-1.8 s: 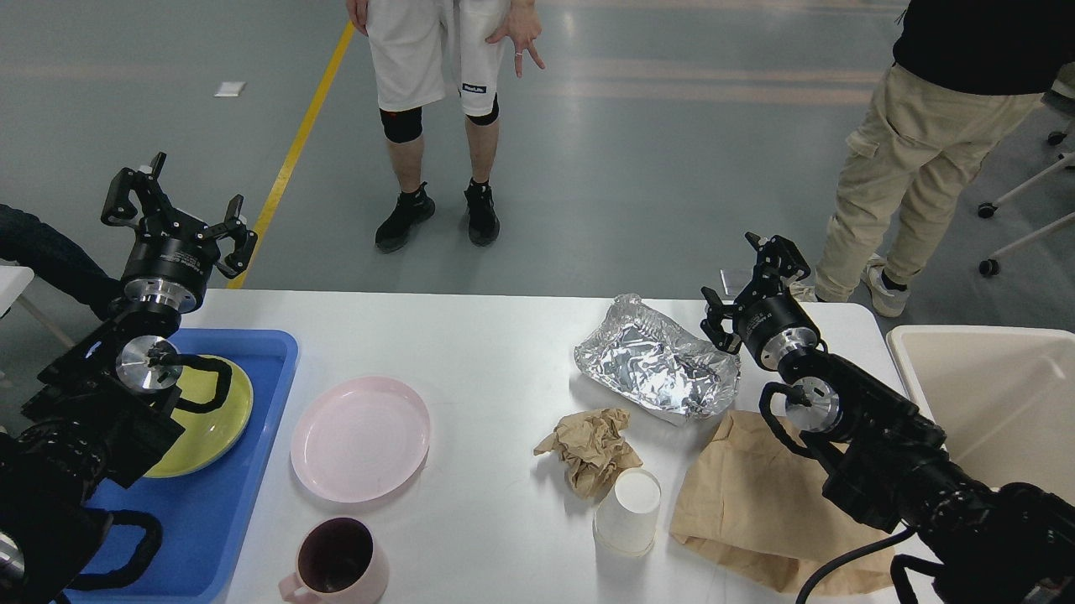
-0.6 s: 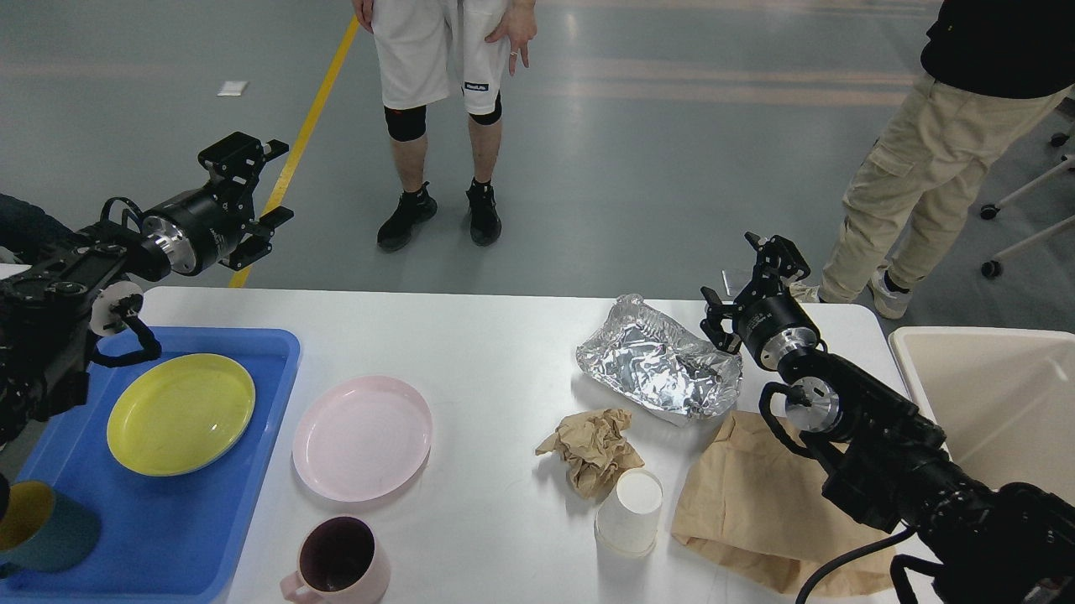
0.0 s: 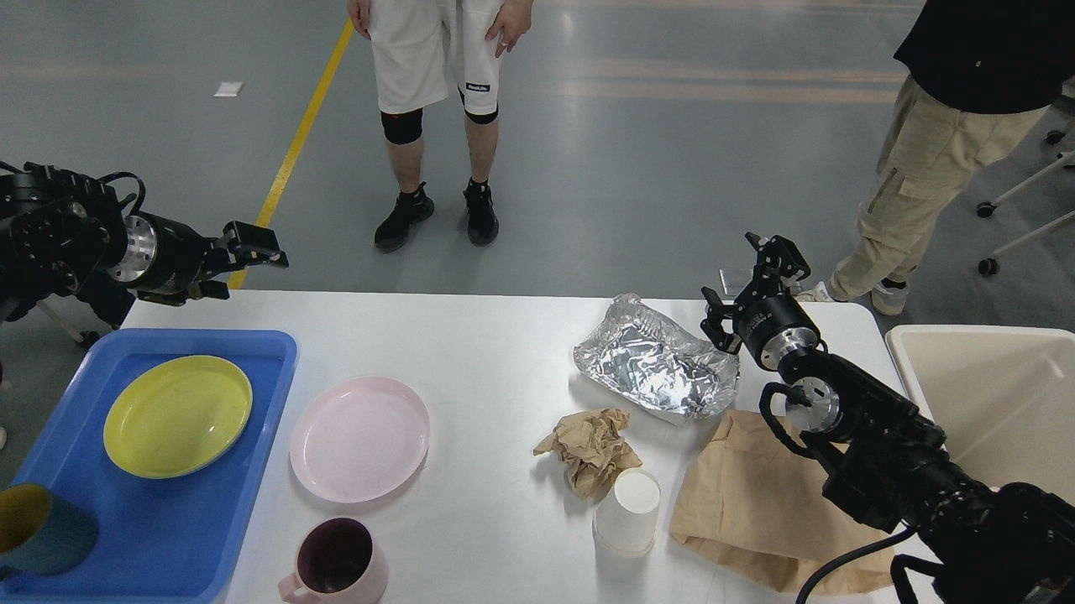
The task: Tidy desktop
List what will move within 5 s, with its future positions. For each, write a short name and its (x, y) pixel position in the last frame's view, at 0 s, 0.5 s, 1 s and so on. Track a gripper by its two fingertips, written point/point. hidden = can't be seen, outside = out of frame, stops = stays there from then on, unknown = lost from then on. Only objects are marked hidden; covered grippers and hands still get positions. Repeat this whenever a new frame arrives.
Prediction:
pink mug: (338, 565) (338, 565) (338, 565) (338, 565) (338, 563) (341, 561) (361, 507) (299, 453) (191, 469) (165, 500) (163, 507)
robot's left gripper: (282, 256)/(228, 284) (294, 406)/(220, 412) (278, 460)/(199, 448) (306, 539)/(232, 521) (325, 531)/(273, 521) (344, 534)/(318, 529) (332, 546)/(332, 546) (266, 409)/(266, 409) (136, 468)/(136, 468) (123, 503)/(123, 503) (126, 514)/(119, 515)

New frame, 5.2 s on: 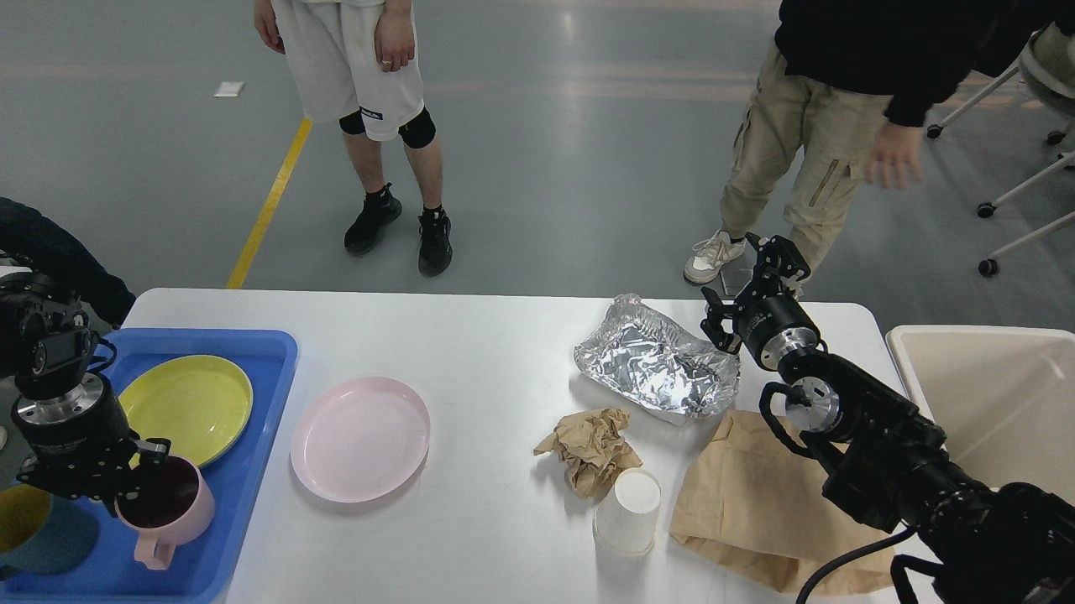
pink plate: (361, 440) (361, 440) (361, 440) (361, 440) (361, 440) (361, 440) (361, 440) (366, 448) (378, 471) (371, 457) (305, 374)
robot's left gripper: (135, 508)/(109, 511) (169, 483)/(86, 495) (210, 368)/(127, 368) (320, 396)/(250, 390) (350, 466)/(287, 464) (341, 473)/(277, 476) (351, 471)/(289, 477) (339, 489)/(302, 493) (319, 514)/(319, 514) (315, 470)/(315, 470) (241, 380)/(241, 380)

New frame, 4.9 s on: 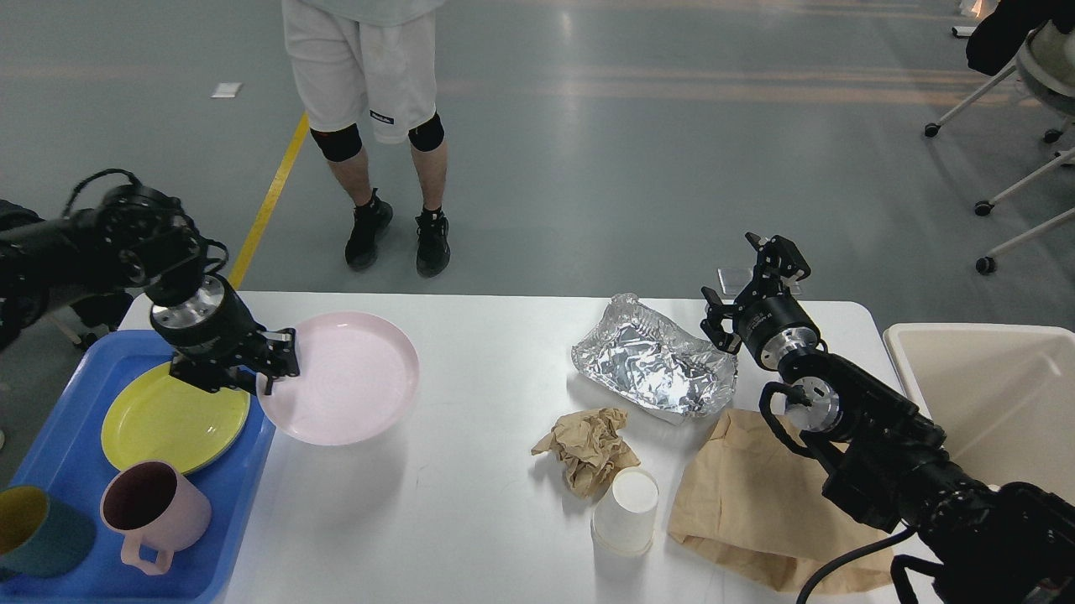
pink plate: (339, 379) (167, 351) (122, 372) (159, 381) (164, 396) stops
robot's left gripper: (277, 396)/(277, 396) (82, 371)/(82, 371) (31, 395)/(31, 395) (83, 405)/(70, 410) (106, 349)/(33, 380) (137, 338)/(73, 379) (176, 204)/(198, 265) (176, 132)/(246, 170) (190, 80)/(263, 120) (189, 64)/(262, 105) (223, 190)/(289, 223)

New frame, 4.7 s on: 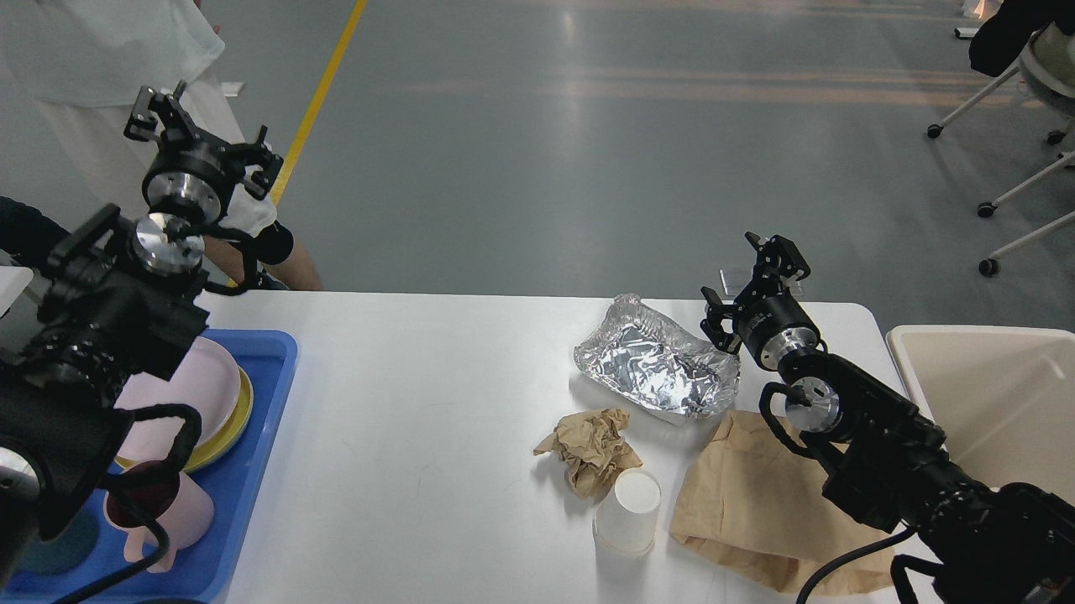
robot's left gripper: (201, 111)/(270, 150) (202, 193)/(273, 218) (200, 215)/(271, 238) (196, 220)/(264, 246) stops
robot's right gripper: (745, 232)/(705, 282) (745, 232)/(706, 282) (745, 232)/(706, 282) (745, 232)/(705, 282) (745, 232)/(706, 282) (745, 232)/(705, 282) (745, 232)/(705, 282) (749, 231)/(709, 281) (803, 157)/(758, 211) (924, 123)/(873, 181) (859, 138)/(860, 199)

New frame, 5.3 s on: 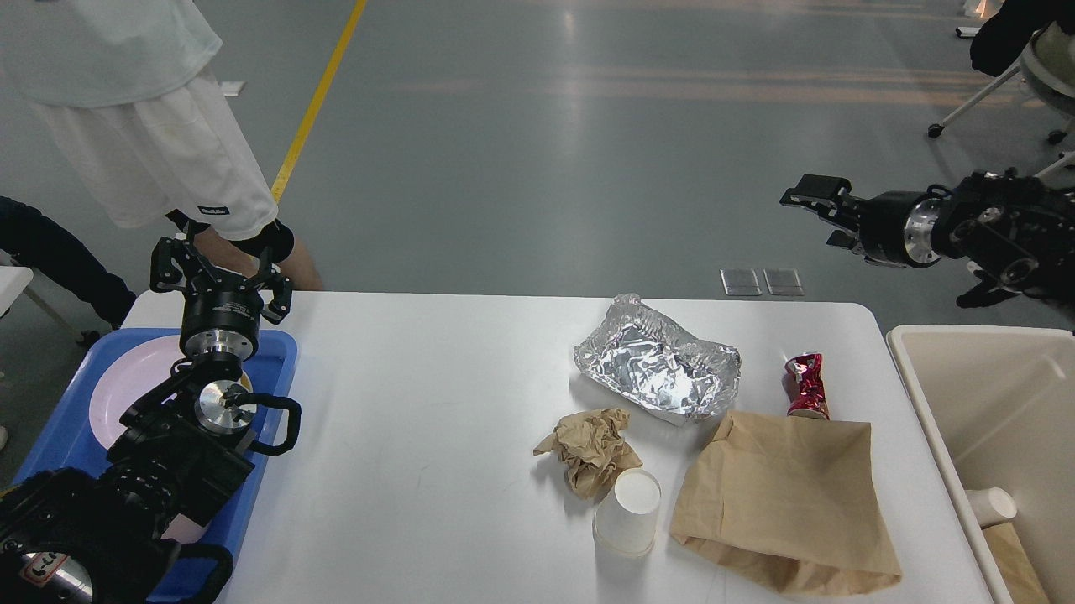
aluminium foil tray: (657, 362) (657, 362) (657, 362) (657, 362) (657, 362) (657, 362) (657, 362) (657, 362) (657, 362) (657, 361) (628, 346)
robot's right gripper: (781, 198)/(825, 234) (749, 242)/(813, 254) (717, 294)/(783, 304) (720, 279)/(789, 295) (711, 297)/(778, 313) (742, 323)/(807, 341) (702, 341)/(765, 356) (711, 357)/(770, 373) (697, 381)/(753, 397) (703, 402)/(711, 403) (692, 367)/(692, 367)

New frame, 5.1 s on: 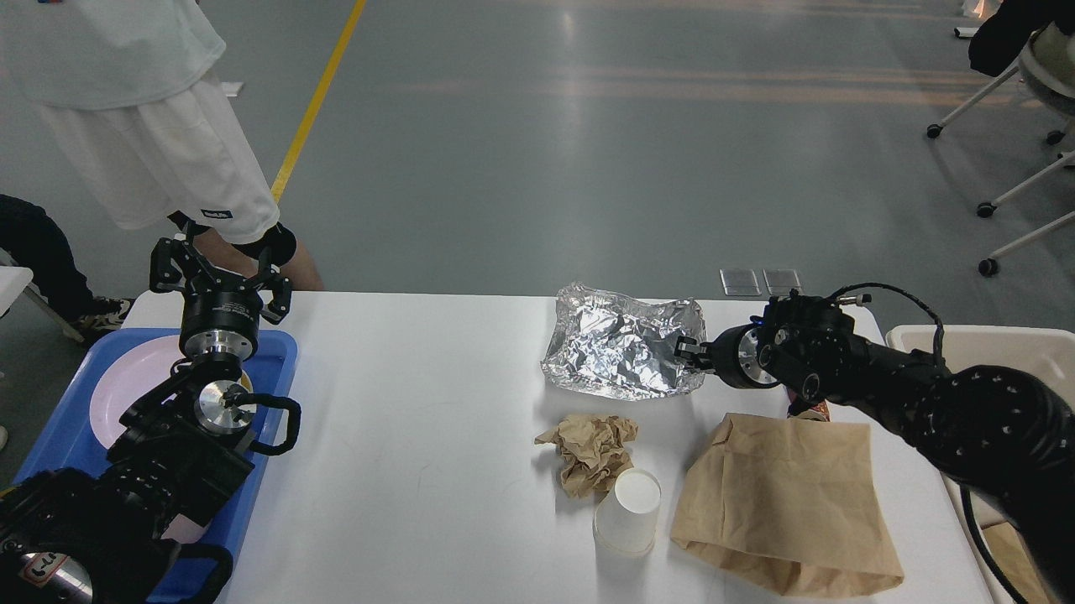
aluminium foil tray: (623, 344) (702, 201) (924, 208) (1006, 412) (999, 531) stops
robot's right gripper: (689, 361)/(689, 361) (764, 242)/(764, 242) (986, 257)/(986, 257) (1073, 435)/outside (976, 377)/(1035, 422) (787, 286)/(853, 301) (743, 283)/(815, 294) (785, 359)/(849, 373) (772, 383)/(834, 392) (788, 387)/(839, 394) (808, 389)/(816, 391)

